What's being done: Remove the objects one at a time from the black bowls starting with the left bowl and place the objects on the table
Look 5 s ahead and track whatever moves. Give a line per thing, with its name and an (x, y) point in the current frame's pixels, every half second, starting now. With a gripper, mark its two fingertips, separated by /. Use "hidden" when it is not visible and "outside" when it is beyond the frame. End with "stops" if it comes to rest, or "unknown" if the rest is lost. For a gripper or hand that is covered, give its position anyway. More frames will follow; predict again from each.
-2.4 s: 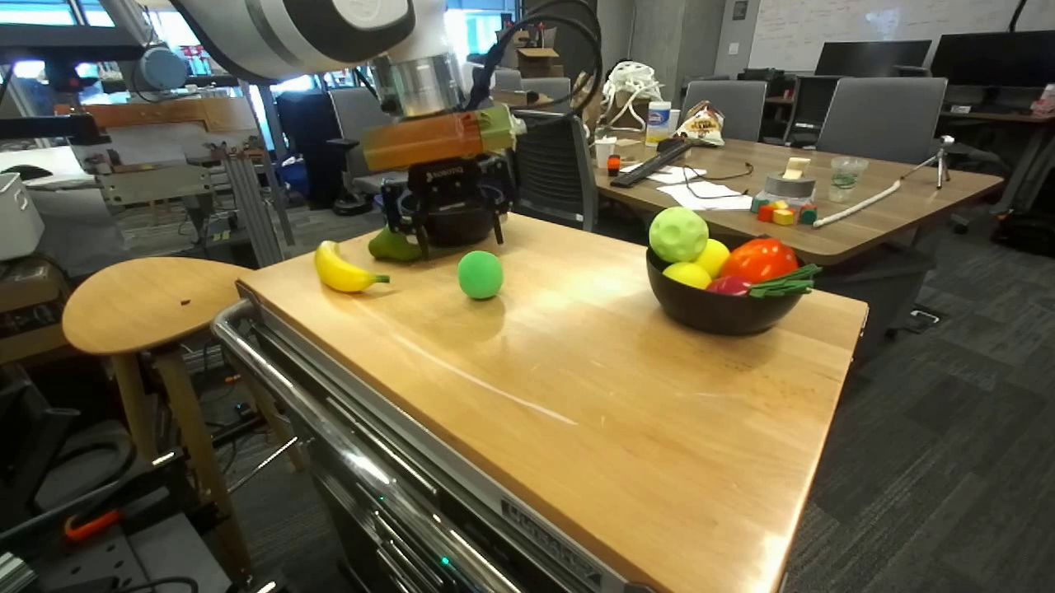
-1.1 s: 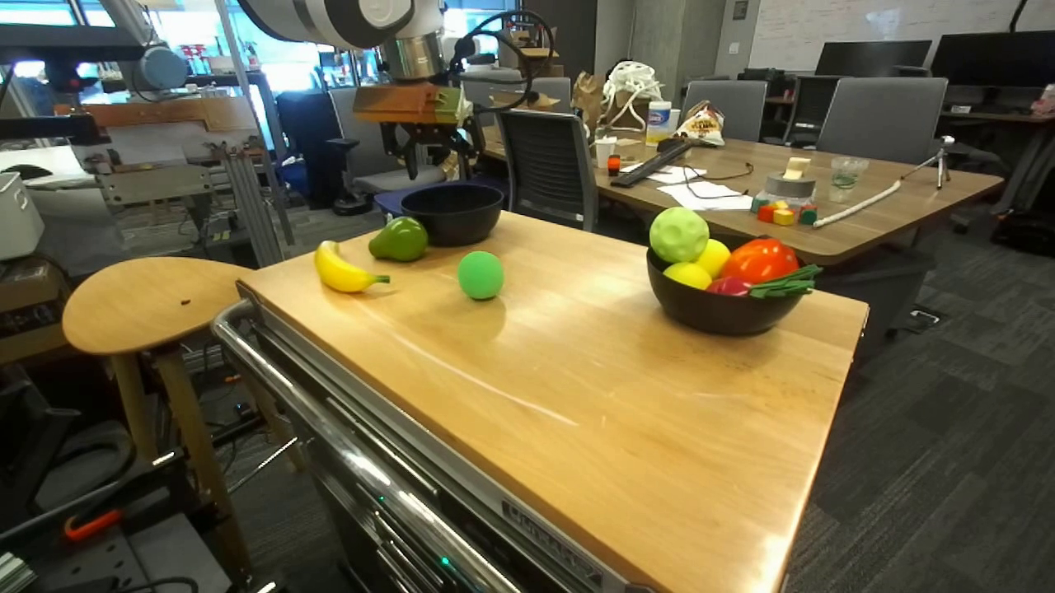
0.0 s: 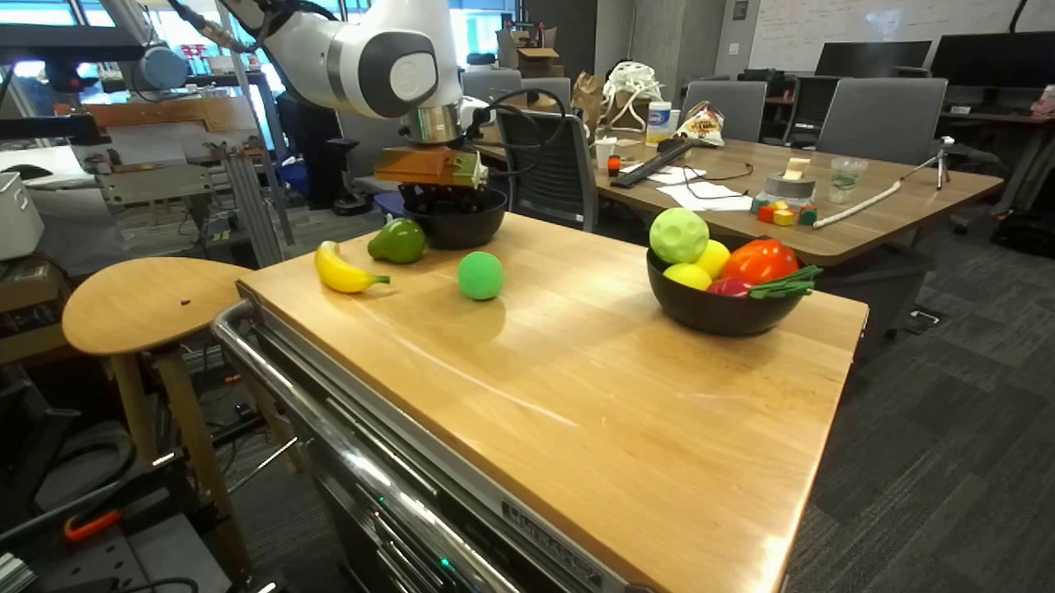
red toy strawberry: hidden hidden hidden hidden hidden hidden hidden hidden (491, 109) (509, 177) (526, 234)
gripper: (468, 237)/(437, 236) (462, 217)/(456, 217) (467, 141)/(462, 141) (477, 177)/(441, 173) (484, 219)/(436, 213) (476, 241)/(448, 238) (465, 238)/(440, 238) (466, 184)/(440, 187) (512, 117)/(481, 119) (541, 206)/(508, 202) (543, 246)/(510, 246)

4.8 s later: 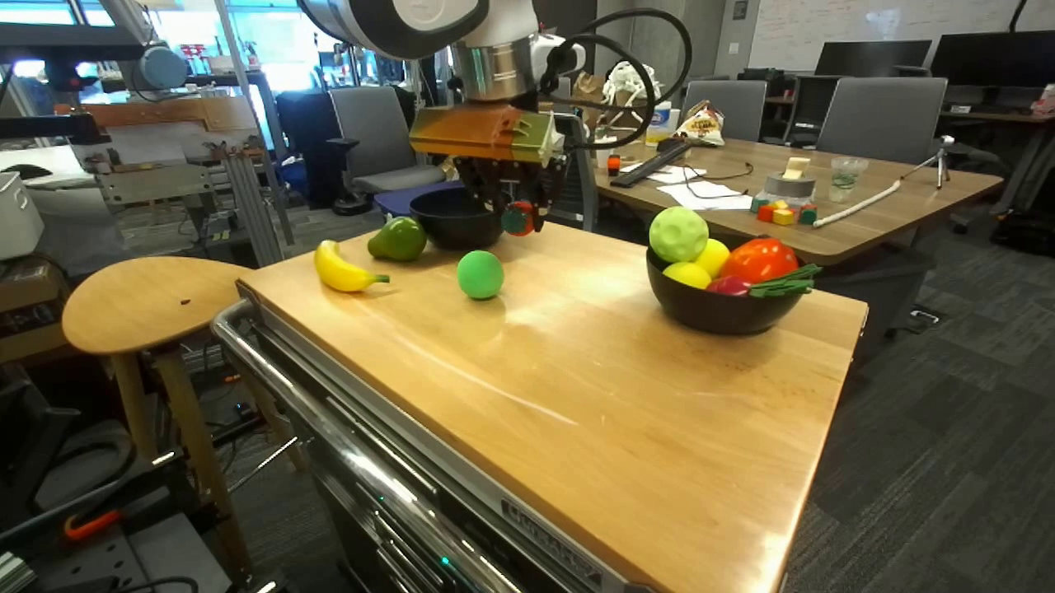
red toy strawberry: (519, 217) (536, 259) (525, 274) (516, 272) (516, 275) (525, 275) (516, 274) stops
gripper: (537, 229)/(504, 226) (555, 264)/(522, 266) (569, 228)/(508, 235) (644, 96)/(566, 109) (644, 109)/(567, 123) (693, 121)/(616, 133) (714, 169)/(638, 172) (705, 212)/(632, 210) (701, 255)/(632, 247) (714, 245)/(643, 238) (711, 261)/(664, 254)

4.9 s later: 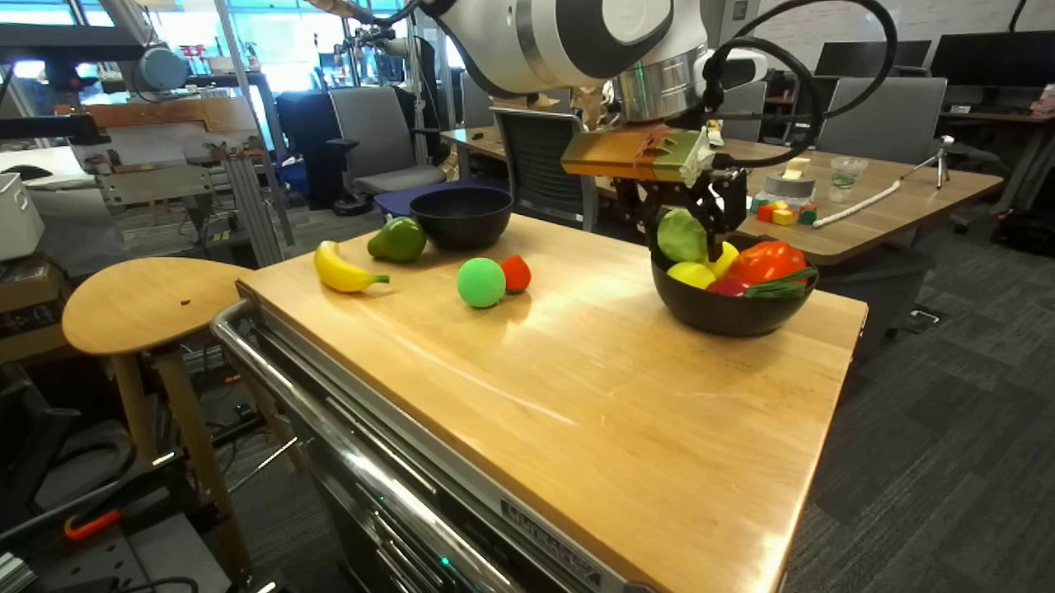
bumpy light green fruit: (684, 237) (687, 236) (669, 243) (647, 252) (634, 256) (637, 253) (629, 235) (596, 229) (574, 324) (567, 333) (516, 320)
large red tomato: (767, 272) (783, 275) (770, 278) (749, 281) (735, 282) (730, 279) stops
red toy onion with green leaves: (752, 293) (764, 297) (756, 304) (742, 311) (733, 314) stops
yellow lemon: (691, 280) (702, 280) (690, 288) (672, 297) (660, 303) stops
yellow lemon: (715, 260) (729, 262) (714, 267) (691, 274) (675, 278) (670, 277) stops
black bowl: (734, 288) (747, 290) (734, 295) (714, 302) (701, 305) stops
gripper: (715, 258)/(657, 250) (708, 260)/(673, 254) (694, 232)/(658, 232) (661, 282)/(624, 281) (661, 269)/(609, 267) (677, 252)/(609, 251) (665, 245)/(623, 244) (589, 216)/(561, 216) (581, 329)/(563, 329) (593, 309)/(540, 311) (657, 127)/(565, 132)

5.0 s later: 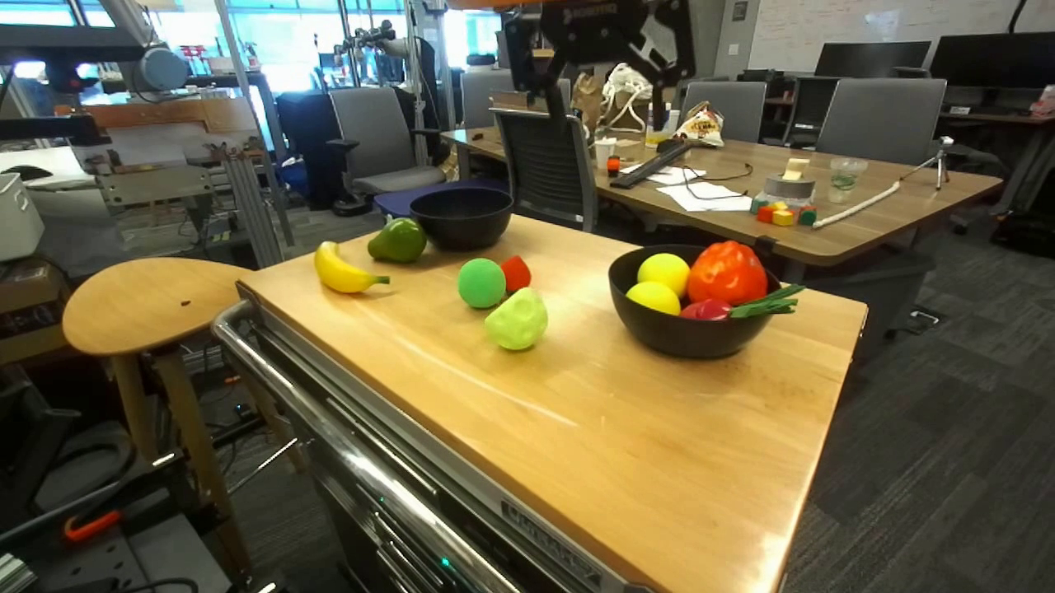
bumpy light green fruit: (516, 320) (527, 323) (538, 326) stops
large red tomato: (727, 277) (727, 277) (727, 277) (727, 277) (727, 277) (727, 277) (732, 275) (731, 263) (679, 194) (605, 179) (574, 222)
gripper: (657, 127)/(565, 132) (693, 145)/(600, 142) (718, 145)/(625, 147) (775, 190)/(680, 186) (806, 240)/(712, 229) (775, 275)/(690, 263) (778, 284)/(699, 275) (773, 277)/(700, 269) (731, 176)/(664, 179) (616, 177)/(564, 176) (600, 224)/(553, 218)

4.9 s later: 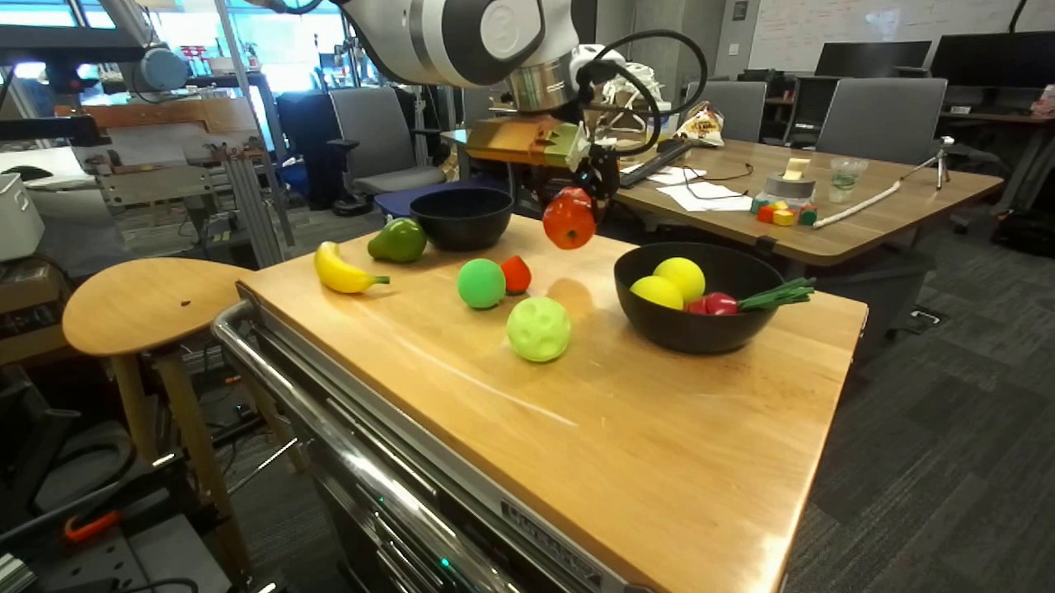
large red tomato: (570, 219) (597, 240) (604, 239) (603, 238) (604, 238) (599, 241) stops
gripper: (597, 218)/(550, 213) (615, 230)/(559, 223) (676, 127)/(606, 127) (775, 167)/(683, 143) (774, 219)/(687, 187) (756, 280)/(682, 243) (774, 281)/(703, 243) (804, 289)/(731, 252) (804, 318)/(746, 284) (786, 309)/(768, 298) (773, 288)/(769, 286)

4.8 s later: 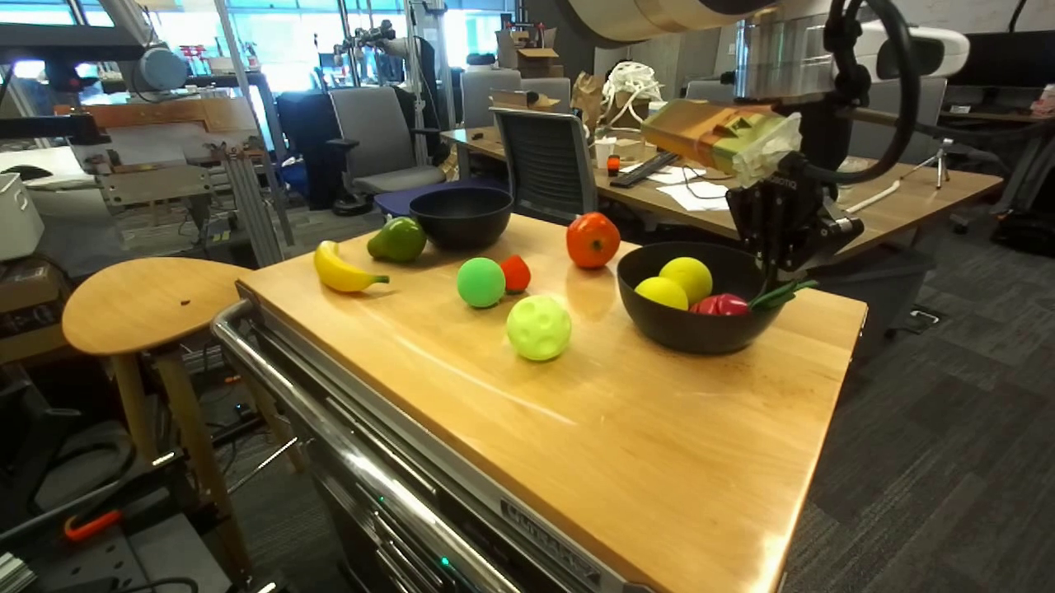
red toy onion with green leaves: (742, 306) (702, 272) (661, 237) (623, 260) (623, 338) (622, 356) stops
yellow lemon: (686, 280) (704, 285) (723, 291) (734, 298) stops
gripper: (778, 301)/(775, 299) (744, 244)/(742, 243) (694, 203)/(691, 202) (650, 220)/(647, 218) (647, 309)/(643, 307) (675, 308)/(627, 288) (738, 120)/(617, 114) (738, 172)/(637, 156) (698, 232)/(624, 202) (695, 261)/(641, 234) (701, 278)/(652, 252)

